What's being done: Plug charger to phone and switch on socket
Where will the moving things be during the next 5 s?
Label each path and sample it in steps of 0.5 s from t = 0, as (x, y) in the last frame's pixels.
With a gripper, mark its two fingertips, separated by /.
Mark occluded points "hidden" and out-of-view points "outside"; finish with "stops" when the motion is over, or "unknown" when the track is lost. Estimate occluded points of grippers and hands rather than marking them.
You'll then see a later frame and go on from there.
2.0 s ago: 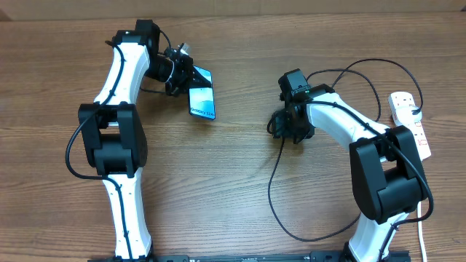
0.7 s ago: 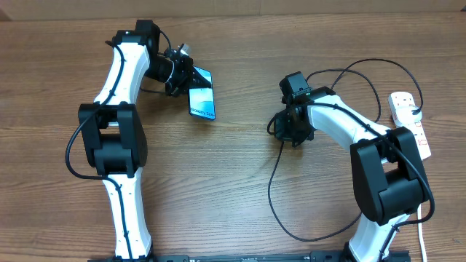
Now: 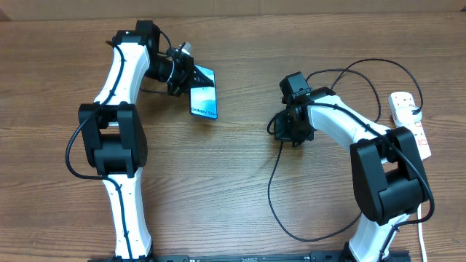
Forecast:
blue-screen Galaxy phone: (203, 92) (205, 89) (209, 79) (217, 74) (235, 76) (219, 80) (203, 83) (214, 78) (215, 67) (220, 66) (231, 73)
black charger cable plug: (284, 135) (284, 135) (265, 129) (248, 123) (248, 120) (248, 121) (248, 123) (248, 124) (249, 125) (251, 130) (250, 141)
robot's left gripper: (211, 84)/(211, 84) (214, 81)/(214, 81) (220, 67)/(220, 67) (231, 63)/(231, 63) (247, 64)/(247, 64) (234, 69)/(235, 69) (207, 70)/(207, 70) (227, 67)/(227, 67) (238, 69)/(238, 69) (226, 53)/(226, 52) (240, 60)/(240, 60)
robot's right gripper: (283, 138)/(283, 138) (283, 138)/(283, 138) (266, 134)/(266, 134) (249, 127)/(249, 127) (248, 124)/(248, 124) (249, 125)/(249, 125) (249, 128)/(249, 128) (249, 128)/(249, 128) (249, 130)/(249, 130) (254, 132)/(254, 132) (253, 147)/(253, 147)

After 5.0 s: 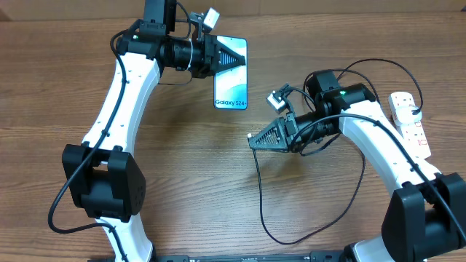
blue-screen Galaxy phone: (231, 73) (232, 72) (235, 66) (240, 60) (243, 61) (246, 63) stops
black charger cable plug: (250, 141) (252, 147) (251, 145) (249, 135) (249, 124) (250, 114) (249, 113) (249, 113) (250, 112) stops
robot's left gripper: (240, 60)/(240, 60) (241, 61)/(241, 61) (245, 49)/(245, 49) (256, 50)/(256, 50) stops
robot's right gripper: (253, 147)/(253, 147) (254, 153)/(254, 153) (253, 150)/(253, 150) (250, 138)/(250, 138) (251, 129)/(251, 129) (251, 118)/(251, 118) (251, 118)/(251, 118) stops

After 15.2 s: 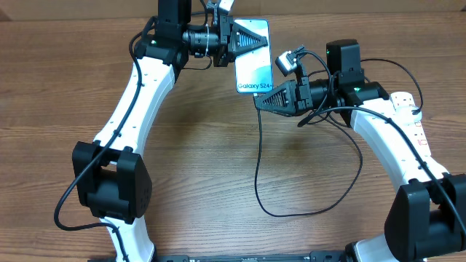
robot's left gripper: (263, 44)/(263, 44) (262, 42)/(262, 42) (260, 42)/(260, 41) (264, 47)/(264, 47) (270, 51)/(270, 51) (259, 53)/(259, 53) (258, 52)/(258, 52) (259, 54)/(259, 54) (259, 53)/(259, 53) (259, 54)/(259, 54) (262, 56)/(262, 56)
robot's right gripper: (258, 105)/(258, 105) (257, 100)/(257, 100) (256, 96)/(256, 96) (255, 87)/(255, 93) (260, 90)/(256, 100) (275, 87)/(276, 101) (282, 102)/(293, 114) (286, 109)/(287, 111) (283, 118)/(283, 120) (280, 116)/(278, 120) (279, 116)/(277, 120)

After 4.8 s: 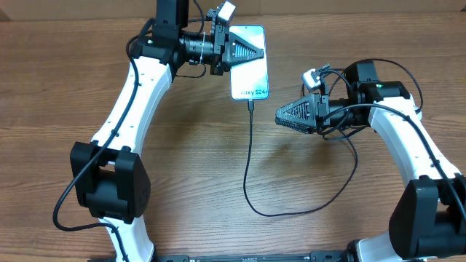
robot's right gripper: (279, 116)/(277, 120) (279, 115)/(277, 119) (279, 115)/(277, 119) (279, 115)/(277, 119) (279, 115)/(276, 119) (271, 118)/(267, 120) (267, 111)/(266, 112) (267, 107)/(265, 109) (264, 107)/(262, 109) (258, 108)/(257, 110) (256, 108)/(256, 108)

